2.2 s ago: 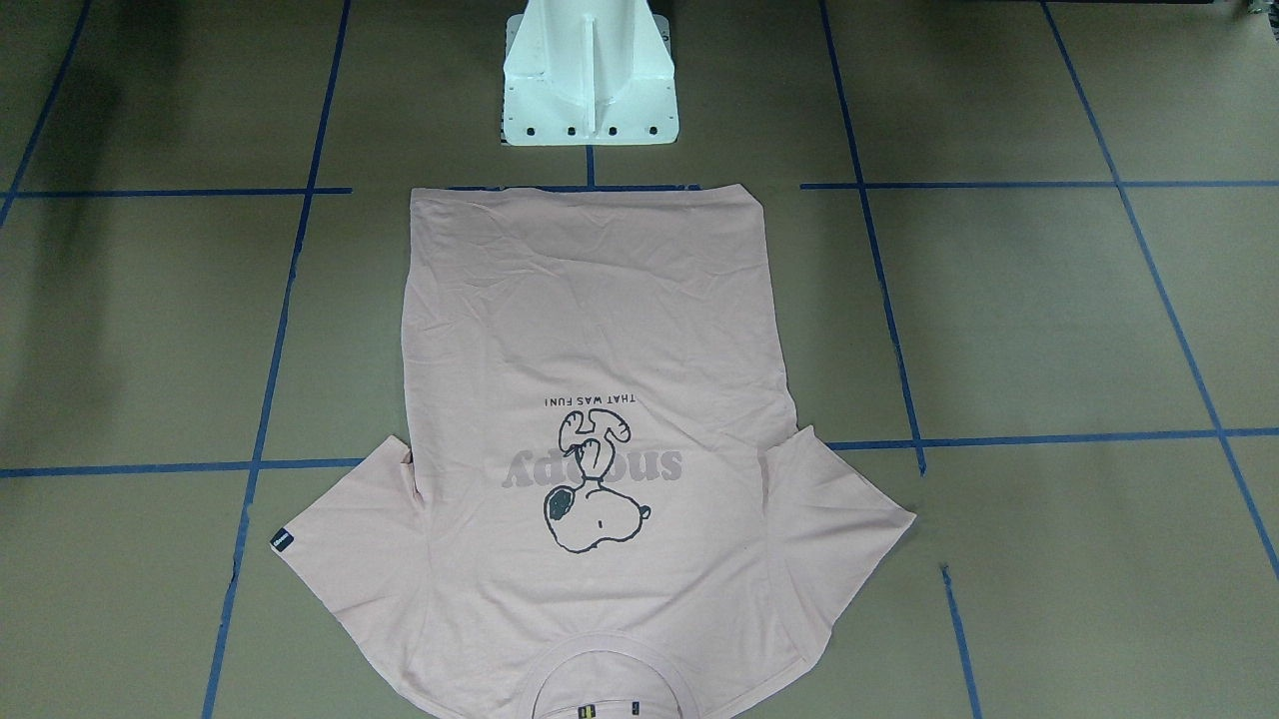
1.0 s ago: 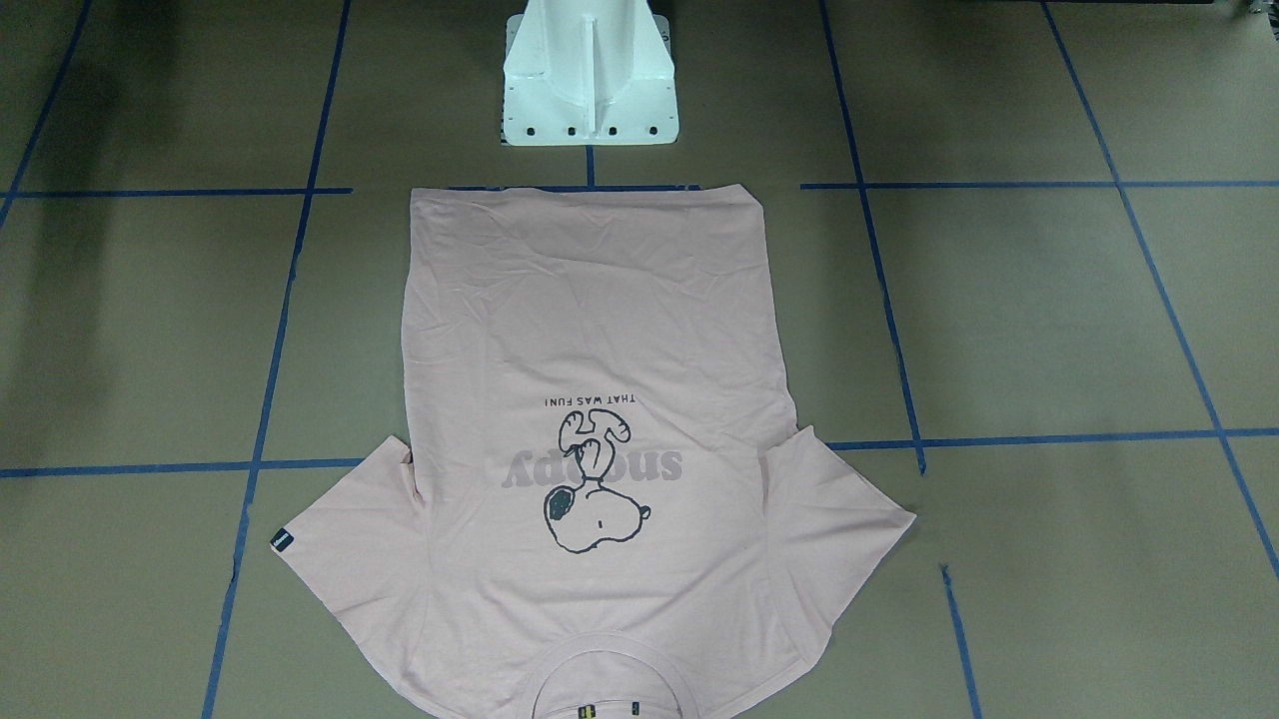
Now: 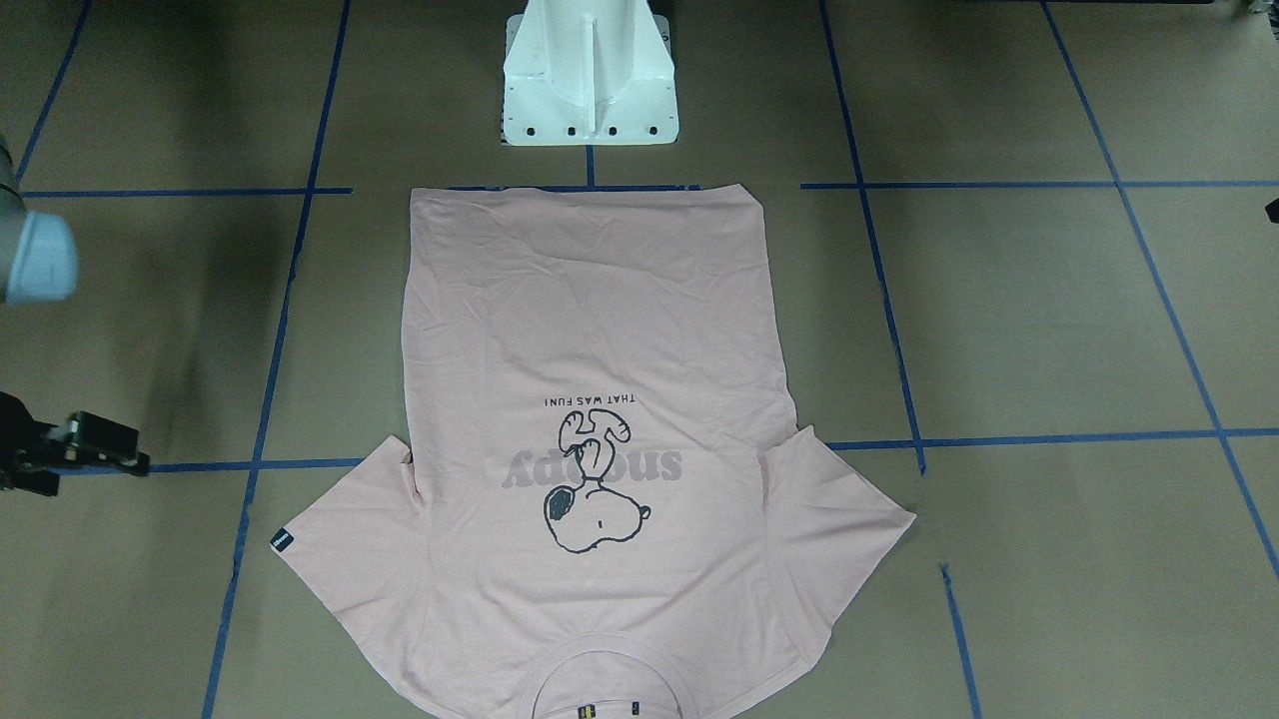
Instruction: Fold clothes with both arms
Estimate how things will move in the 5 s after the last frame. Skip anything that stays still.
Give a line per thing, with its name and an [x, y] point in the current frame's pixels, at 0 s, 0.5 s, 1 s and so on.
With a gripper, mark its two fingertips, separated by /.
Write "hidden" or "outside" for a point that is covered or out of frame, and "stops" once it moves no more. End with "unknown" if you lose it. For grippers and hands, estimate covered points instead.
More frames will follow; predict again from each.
robot's left gripper: outside/[1274, 221] outside/[1273, 216] outside/[1273, 215] outside/[1273, 215] outside/[1273, 215] outside/[1274, 214] outside/[1274, 211] outside/[1273, 206] outside/[1272, 205] outside/[1268, 226] [1182, 352]/[1108, 337]
robot's right gripper: [142, 473]/[56, 492] [288, 545]/[220, 542] [309, 551]/[254, 545] [303, 556]/[256, 551] [290, 560]/[261, 556] [285, 558]/[267, 556] [303, 558]/[302, 558] [378, 560]/[377, 560] [478, 555]/[476, 555] [515, 554]/[462, 556] [455, 504]/[375, 510]

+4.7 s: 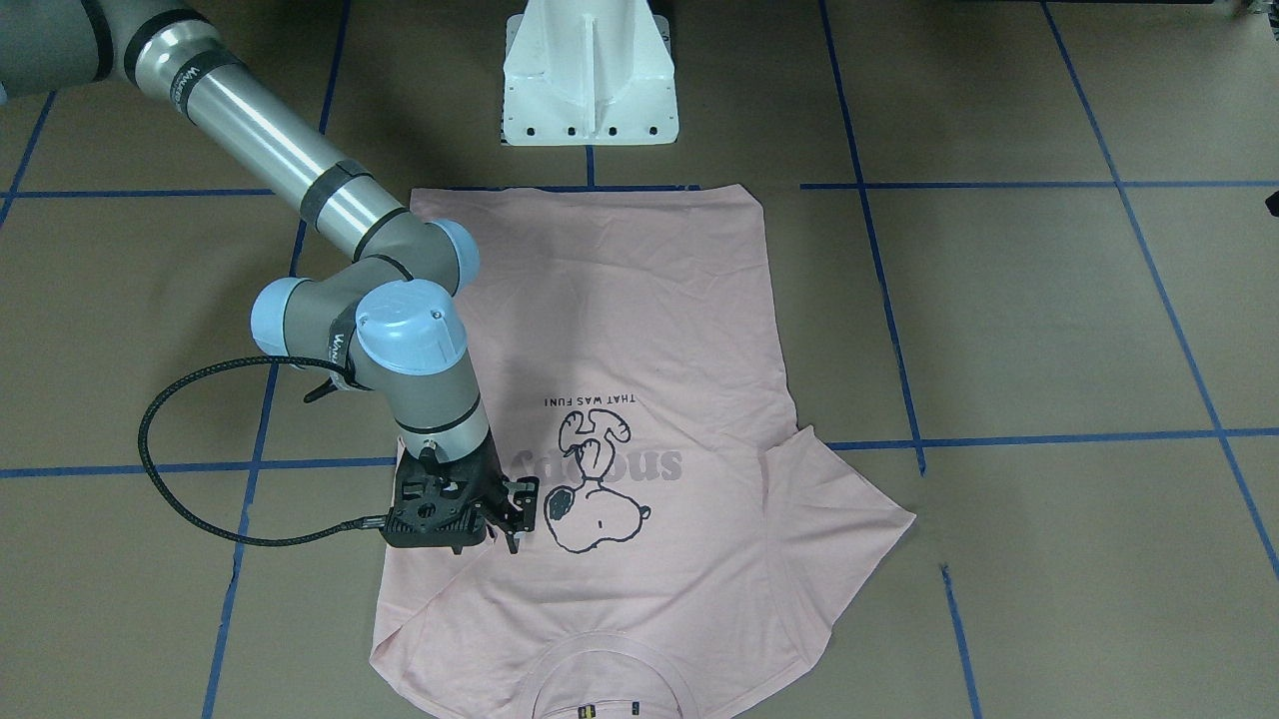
robot's left gripper: outside/[1233, 256] [1106, 392]/[1032, 382] [970, 499]/[902, 495] [932, 517]/[877, 513] [901, 521]/[892, 520] [862, 523]/[861, 523] [748, 525]/[747, 525] [743, 549]/[741, 549] [763, 456]/[706, 453] [791, 360]/[736, 353] [801, 354]/[747, 353]
robot's right gripper: [510, 544]/[434, 547] [409, 482]/[332, 489] [361, 442]/[286, 450] [362, 442]/[287, 452] [364, 443]/[289, 453] [366, 442]/[290, 453] [362, 444]/[286, 455] [363, 445]/[288, 456] [421, 419]/[350, 423] [499, 289]/[445, 283] [478, 201]/[434, 189]

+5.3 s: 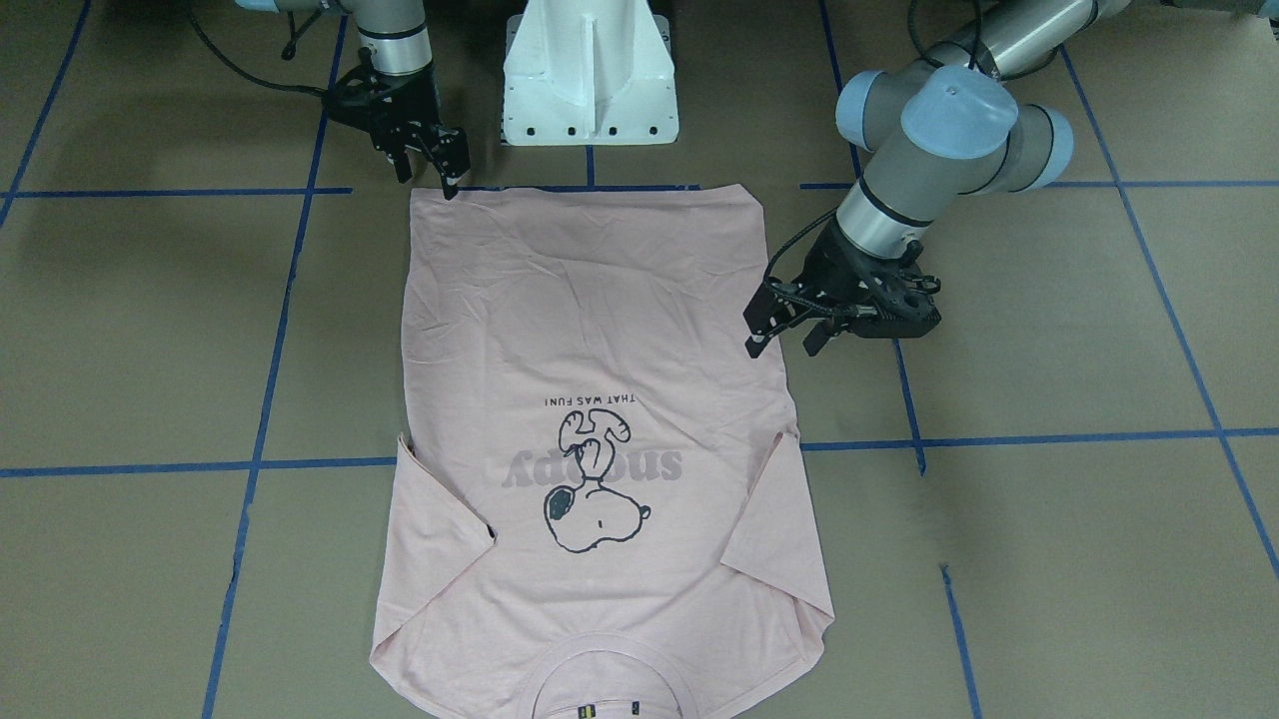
pink Snoopy T-shirt: [598, 467] [598, 467] [598, 467] [598, 467] [598, 467] [598, 467] [598, 467] [597, 465] [596, 452] [595, 437] [592, 416]
robot's left gripper: [804, 355]/[750, 356] [805, 356]/[751, 357] [804, 355]/[750, 356] [795, 341]/[741, 343] [764, 240]/[714, 248] [749, 201]/[704, 215] [756, 203]/[717, 217] [757, 201]/[724, 214] [740, 204]/[739, 204] [738, 152]/[738, 152] [733, 166]/[733, 166]
robot's right gripper: [451, 202]/[408, 187] [446, 210]/[405, 194] [435, 211]/[413, 203] [430, 201]/[425, 200] [433, 190]/[433, 190] [435, 187]/[435, 187] [437, 186]/[436, 186] [439, 185]/[439, 185] [441, 181]/[441, 181] [441, 134]/[440, 134] [435, 157]/[435, 157]

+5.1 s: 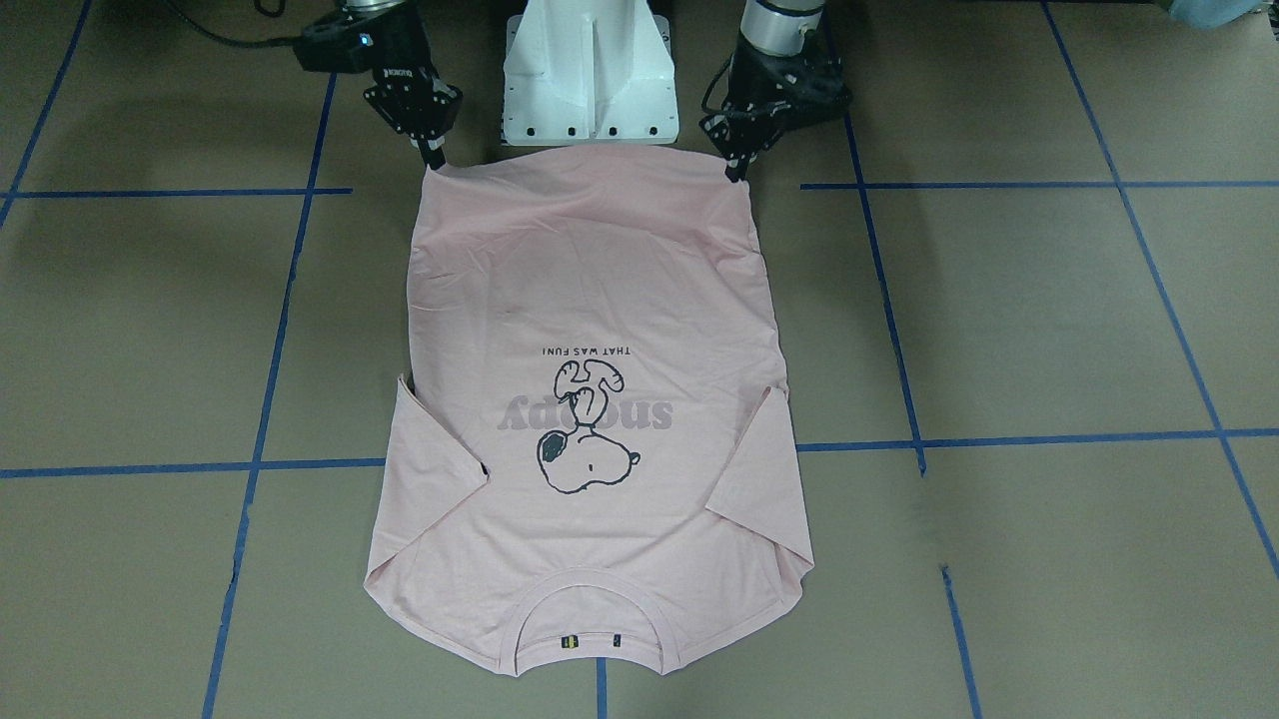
pink Snoopy T-shirt: [592, 413] [593, 449] [595, 485] [596, 502] [596, 503] [596, 503] [596, 503] [596, 503] [596, 503] [596, 503] [565, 453]
robot's left gripper: [733, 186]/[733, 186] [780, 353]/[779, 353] [816, 477]/[816, 478] [827, 563]/[826, 563] [832, 583]/[810, 590] [825, 571]/[791, 579] [841, 523]/[807, 528] [842, 517]/[807, 522] stops
robot's right gripper: [438, 174]/[437, 174] [407, 363]/[406, 363] [358, 504]/[357, 504] [359, 576]/[358, 575] [383, 598]/[366, 592] [416, 578]/[370, 565] [412, 418]/[361, 405] [430, 362]/[385, 349] [429, 377]/[392, 366] [420, 379]/[413, 377] [418, 361]/[417, 361]

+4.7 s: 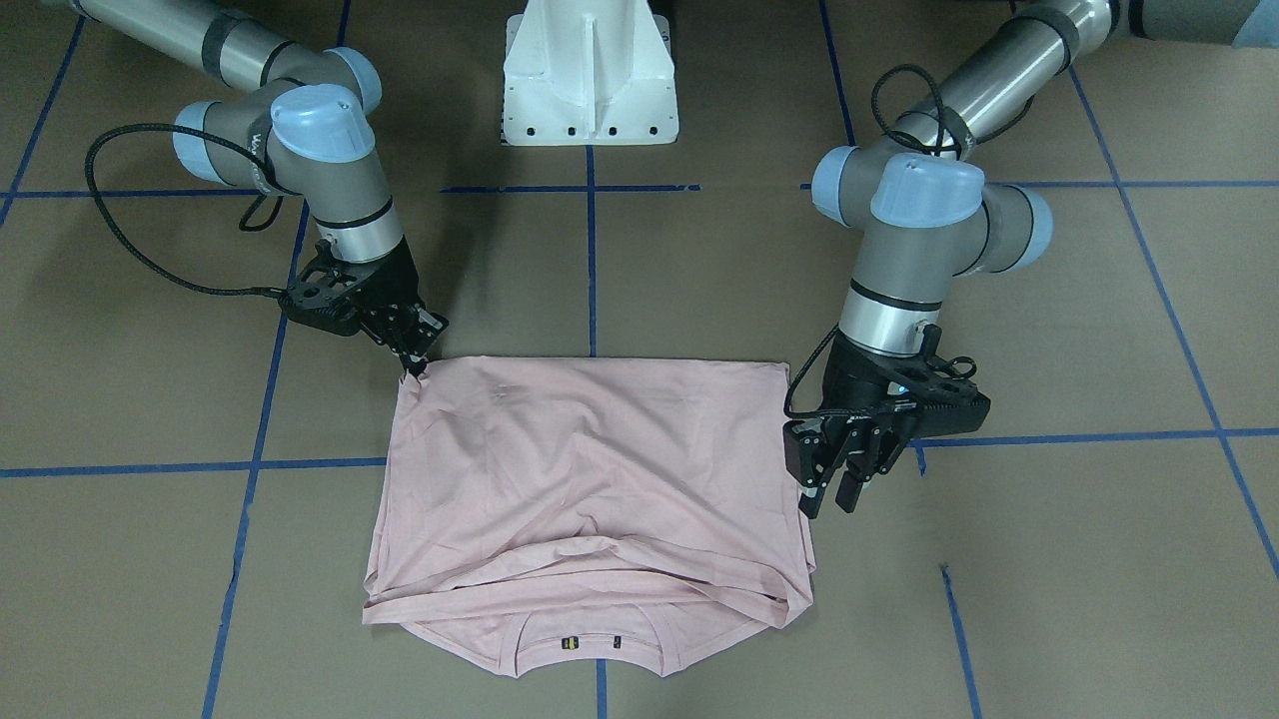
pink Snoopy T-shirt: [596, 503] [551, 428] [507, 353] [473, 290] [472, 266] [472, 266] [472, 266] [472, 266] [472, 266] [478, 269] [494, 284]
robot's left gripper: [841, 514]/[806, 519] [843, 511]/[809, 517] [839, 506]/[806, 513] [833, 487]/[800, 492] [802, 409]/[769, 414] [736, 310]/[705, 314] [692, 258]/[661, 263] [676, 259]/[645, 264] [676, 267]/[655, 272] [675, 280]/[674, 280] [694, 310]/[694, 310]
robot's right gripper: [418, 376]/[417, 376] [407, 343]/[406, 343] [373, 208]/[372, 208] [405, 80]/[404, 79] [441, 65]/[399, 59] [424, 136]/[371, 125] [360, 223]/[305, 216] [349, 242]/[294, 234] [346, 245]/[291, 236] stops

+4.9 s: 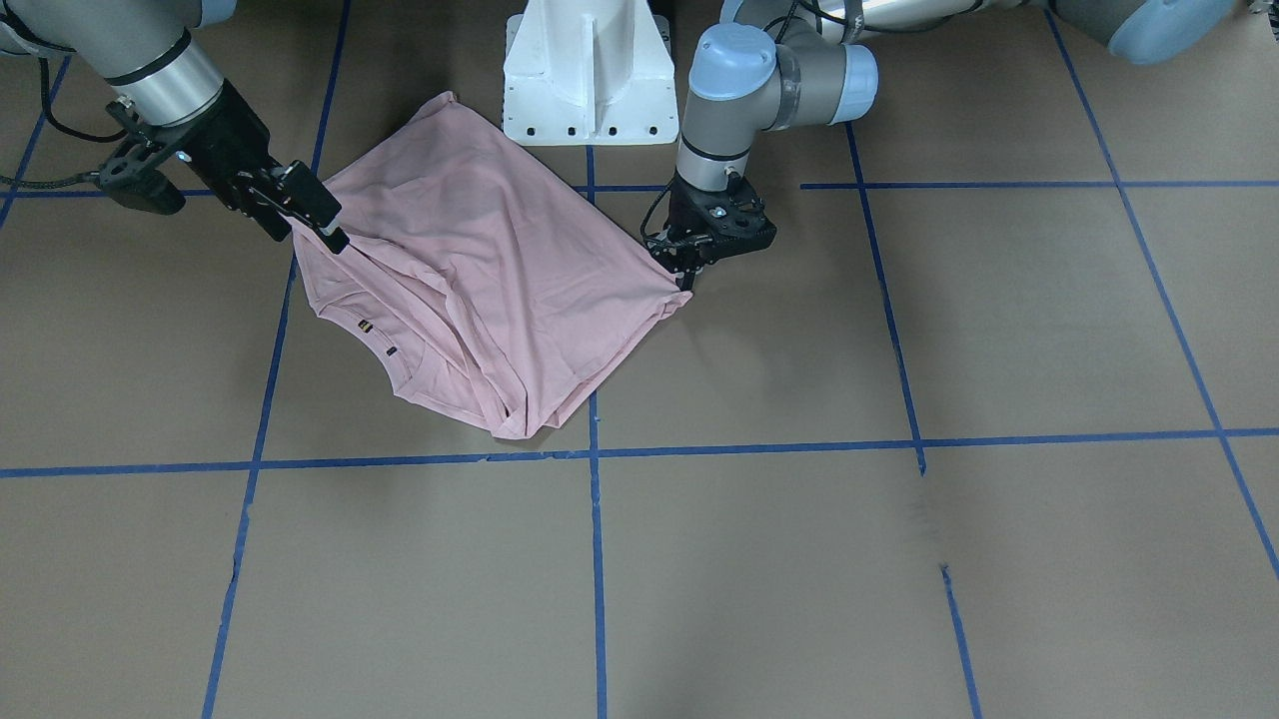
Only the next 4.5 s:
pink Snoopy T-shirt: [486, 274] [549, 352] [580, 388] [606, 420] [621, 437] stops
robot's left gripper: [688, 301]/[688, 301] [735, 443]/[734, 443] [778, 581]/[778, 581] [806, 550]/[784, 557] [824, 518]/[794, 526] [822, 515]/[791, 523] [822, 515]/[790, 523] [822, 515]/[790, 523] [821, 513]/[790, 521] [818, 464]/[788, 471]
robot's right gripper: [342, 252]/[287, 242] [337, 255]/[282, 244] [351, 264]/[296, 253] [473, 269]/[417, 258] [547, 267]/[499, 251] [540, 276]/[501, 262] [537, 283]/[500, 269] [532, 285]/[502, 274] [522, 280]/[519, 279] [519, 271]/[516, 270]

